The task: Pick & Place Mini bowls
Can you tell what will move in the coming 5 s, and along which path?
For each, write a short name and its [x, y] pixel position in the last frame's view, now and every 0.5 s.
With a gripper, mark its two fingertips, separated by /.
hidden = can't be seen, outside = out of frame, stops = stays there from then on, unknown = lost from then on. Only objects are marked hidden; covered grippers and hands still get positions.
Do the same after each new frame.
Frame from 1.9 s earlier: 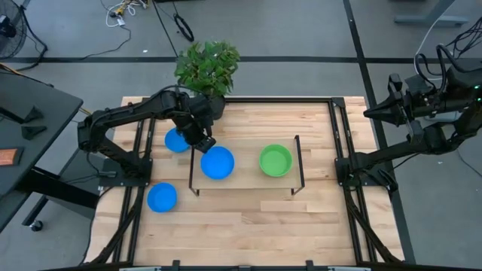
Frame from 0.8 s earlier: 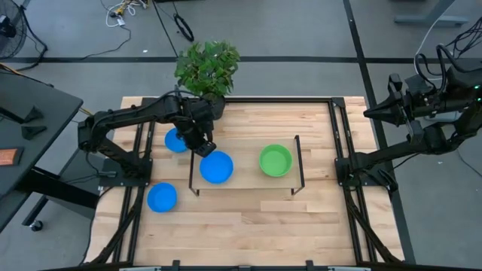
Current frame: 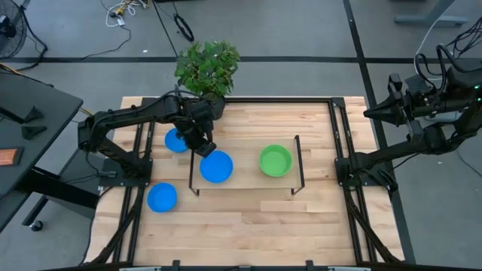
robot's left gripper: [204, 154]/[207, 157] [207, 150]/[210, 152] [211, 153]/[212, 156] [200, 189]/[200, 193] [166, 231]/[163, 237] [151, 237]/[147, 243] [154, 225]/[151, 231] [156, 220]/[155, 226] [157, 215]/[155, 226] [158, 208]/[155, 219] [161, 208]/[158, 219]

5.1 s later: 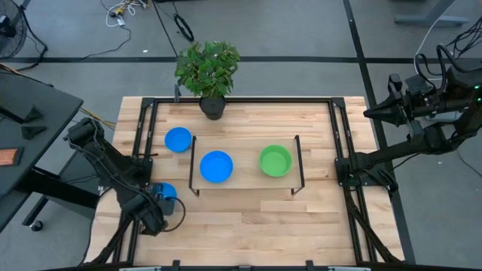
blue mini bowl: [162, 197] [162, 197] [162, 197] [162, 197] [162, 196] [161, 195] [160, 194] [160, 193] [162, 187] [167, 177] [182, 166]
robot's left gripper: [160, 207]/[158, 218] [162, 208]/[160, 219] [162, 207]/[161, 217] [161, 210]/[160, 216] [161, 211]/[160, 215] [160, 213]/[160, 213] [157, 214]/[157, 214] [158, 211]/[158, 211] [159, 204]/[159, 204] [162, 196]/[162, 196] [180, 184]/[180, 184]

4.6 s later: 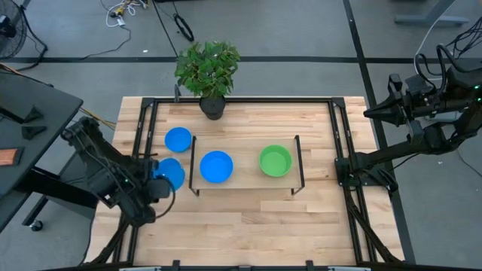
blue mini bowl: [168, 175] [186, 164] [203, 155] [210, 156] [214, 157] [215, 160] [215, 162] stops
robot's left gripper: [165, 193]/[165, 193] [184, 181]/[184, 181] [197, 172]/[197, 172] [205, 171]/[205, 172] [209, 172]/[209, 172] [208, 175]/[208, 175] stops

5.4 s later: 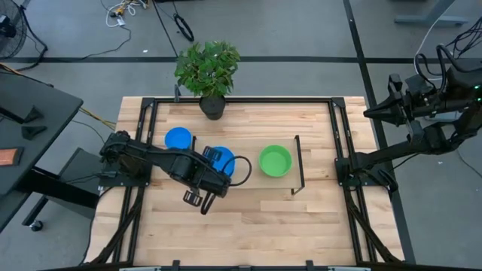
robot's left gripper: [211, 177]/[211, 177] [210, 177]/[210, 178] [211, 176]/[209, 180] [210, 174]/[207, 182] [211, 181]/[208, 190] [209, 184]/[206, 194] [195, 177]/[193, 186] [180, 158]/[180, 167] [177, 139]/[179, 146] [172, 127]/[176, 132] [167, 119]/[172, 124]

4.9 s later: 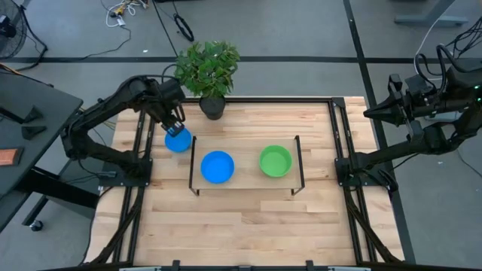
robot's left gripper: [168, 120]/[173, 125] [159, 128]/[165, 132] [159, 130]/[164, 133] [161, 133]/[167, 135] [164, 139]/[170, 140] [164, 142]/[170, 143] [165, 142]/[169, 143] [166, 142]/[169, 143] [167, 142]/[168, 142] [168, 143]/[168, 143] [166, 138]/[166, 138]

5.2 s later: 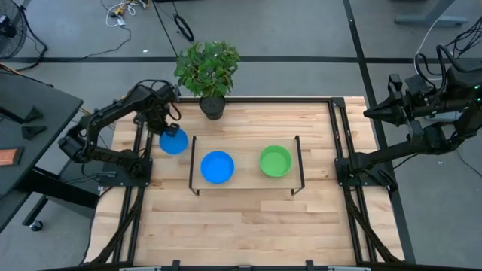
blue mini bowl: [174, 141] [165, 132] [171, 120] [185, 130] [199, 140] [207, 145] [214, 152] [218, 160] stops
robot's left gripper: [163, 135]/[163, 135] [153, 126]/[153, 126] [158, 115]/[158, 115] [168, 117]/[168, 117] [189, 128]/[189, 128] [196, 138]/[196, 138] [204, 137]/[204, 137] [211, 148]/[211, 148] [213, 148]/[213, 148] stops

